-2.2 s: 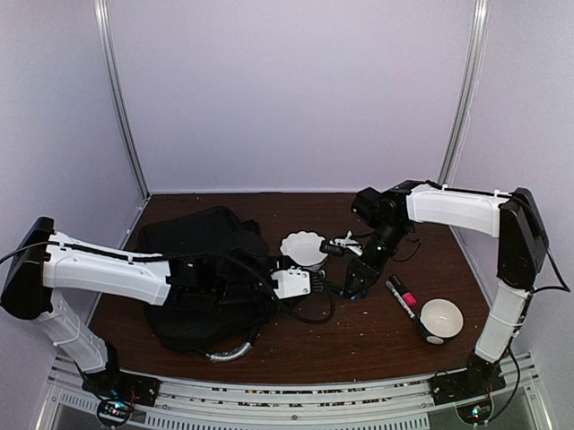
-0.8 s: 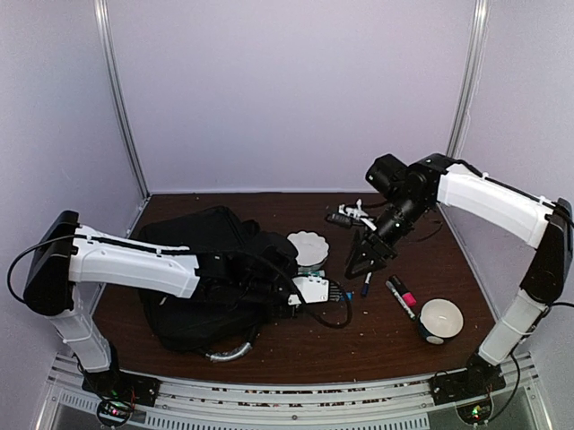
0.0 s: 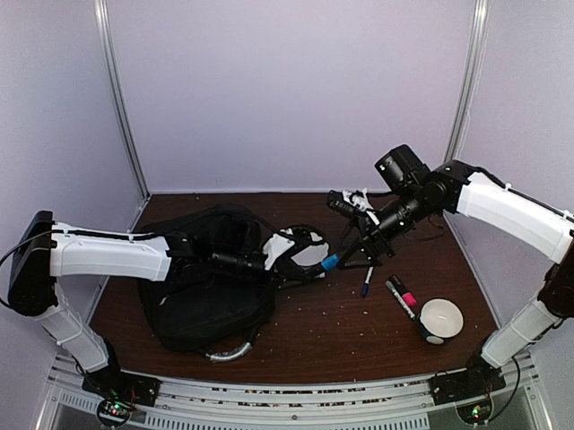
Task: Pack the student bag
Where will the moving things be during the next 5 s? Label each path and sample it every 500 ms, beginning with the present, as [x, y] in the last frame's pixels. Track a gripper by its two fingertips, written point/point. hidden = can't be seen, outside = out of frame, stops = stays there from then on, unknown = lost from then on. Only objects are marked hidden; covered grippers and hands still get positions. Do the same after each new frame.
black backpack: [206, 281] [206, 281] [206, 281] [206, 281] [206, 281] [205, 280] [205, 277] [213, 276] [216, 275] stops
black highlighter with blue cap: [319, 269] [319, 269] [319, 271] [318, 273] [318, 271] [313, 275] [301, 281] hidden hidden hidden [216, 254]
left gripper: [311, 269]/[314, 277] [311, 269]/[314, 277] [282, 269]/[282, 279] [247, 269]/[241, 279] [185, 306]/[178, 302] [163, 298]/[159, 296] [160, 287]/[156, 284] [159, 268]/[154, 266] [155, 262]/[151, 260] stops
right gripper: [336, 253]/[343, 267] [328, 258]/[335, 271] [328, 262]/[333, 270] [328, 263]/[333, 271] [328, 261]/[332, 269] [323, 266]/[327, 274] [296, 276]/[298, 284] [248, 287]/[246, 295] [225, 273]/[219, 280] [209, 263]/[202, 270] [229, 271]/[215, 282]

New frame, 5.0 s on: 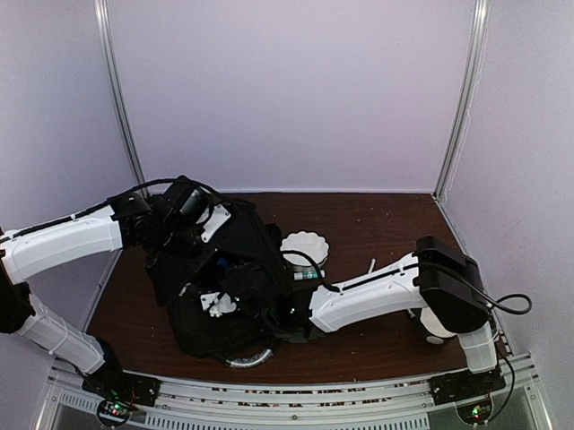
black highlighter with blue cap: [216, 254] [221, 256] [226, 259] stops
black highlighter with pink cap: hidden [402, 290] [402, 290] [402, 290] [402, 290] [402, 290] [402, 291] [402, 289] [395, 283] [355, 254] [286, 281]
left gripper: [153, 261]/[149, 258] [155, 266]/[151, 263] [159, 271]/[154, 269] [164, 273]/[160, 271] [165, 274]/[161, 271] [165, 274]/[161, 271] [165, 274]/[161, 271] [165, 274]/[161, 271] [165, 274]/[160, 271] [162, 273]/[157, 271] [158, 272]/[154, 269]
right gripper: [230, 271]/[215, 282] [250, 279]/[245, 296] [331, 282]/[347, 284] [375, 276]/[392, 274] [394, 288]/[410, 286] [398, 295]/[414, 290] [403, 300]/[415, 293] [406, 298]/[414, 291] [401, 292]/[408, 286] [364, 266]/[370, 260] [296, 294]/[302, 288]

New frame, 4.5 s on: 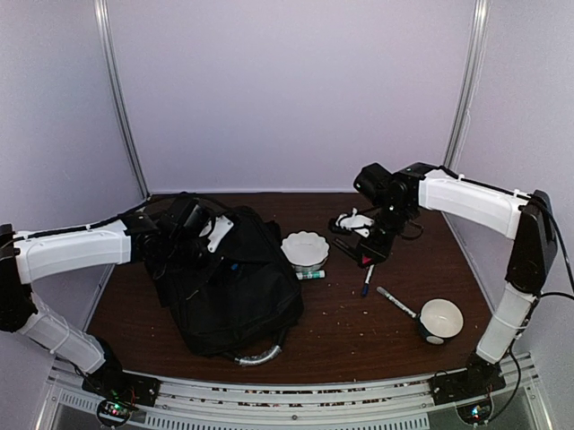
black highlighter with blue cap: [229, 258] [228, 257] [227, 257] [225, 257] [223, 258] [222, 258] [222, 258] [222, 258] hidden hidden [217, 260]
black highlighter with pink cap: [352, 252] [281, 283] [258, 290] [244, 283] [241, 291] [240, 298] [240, 298] [239, 297] hidden [215, 262] [218, 252]
left gripper: [161, 273]/[157, 271] [158, 271]/[153, 269] [157, 271]/[152, 269] [154, 275]/[149, 272] [152, 277]/[148, 274] stops
right gripper: [361, 264]/[368, 258] [291, 296]/[297, 290] [265, 304]/[272, 298] [241, 287]/[253, 287] [259, 288]/[275, 288] [268, 294]/[282, 298] [246, 304]/[250, 318] [237, 303]/[237, 314] [229, 281]/[228, 291] [225, 273]/[224, 282] [227, 266]/[231, 276]

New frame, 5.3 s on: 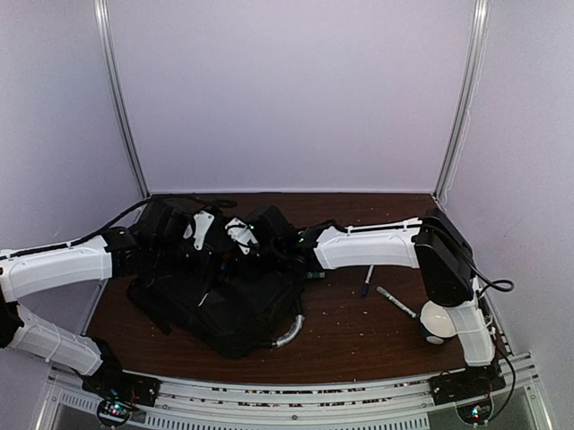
right gripper: [228, 265]/[237, 275] [243, 270]/[255, 280] [228, 268]/[231, 274] [213, 262]/[215, 268] [220, 267]/[221, 272] [265, 233]/[267, 238] [351, 259]/[359, 262] [386, 291]/[399, 292] [402, 311]/[415, 307] [403, 312]/[412, 307] [403, 306]/[408, 301]

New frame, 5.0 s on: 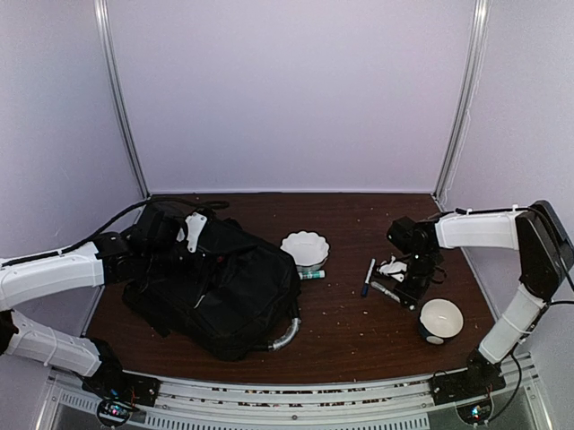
white marker with grey cap and green end: [393, 296] [357, 267] [272, 278] [247, 295] [231, 297] [227, 294] [230, 295] stops
right gripper: [403, 305]/[407, 301] [369, 281]/[373, 277] [285, 293]/[290, 288] [257, 308]/[262, 304] [239, 310]/[244, 306] [234, 305]/[239, 301] [237, 304]/[246, 299] [254, 301]/[270, 298] [260, 304]/[278, 302] [249, 315]/[264, 317] [245, 310]/[252, 312]

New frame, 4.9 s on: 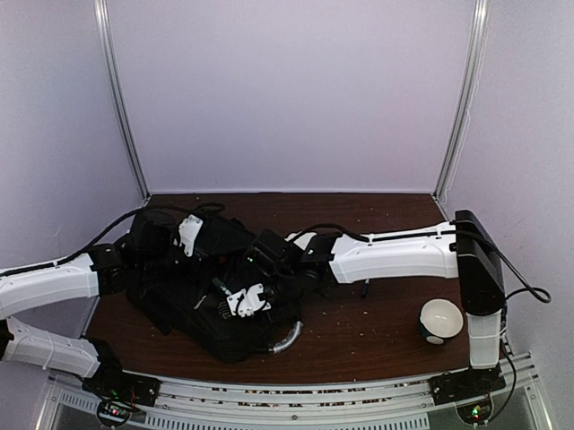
white marker with grey cap and green end: [234, 298] [233, 294] hidden hidden hidden [193, 269] stops
white pen with blue cap: [369, 278] [369, 278] [369, 278] hidden hidden [369, 278] [369, 278] [369, 278] [367, 277] [364, 276] [356, 280]
right gripper: [246, 312]/[254, 314] [241, 303]/[245, 306] [225, 293]/[228, 297] [208, 280]/[209, 285] [215, 276]/[216, 286] [226, 282]/[227, 294] [277, 275]/[282, 283] [340, 263]/[351, 266] [361, 263]/[371, 264] [361, 269]/[369, 269] [352, 278]/[359, 277]

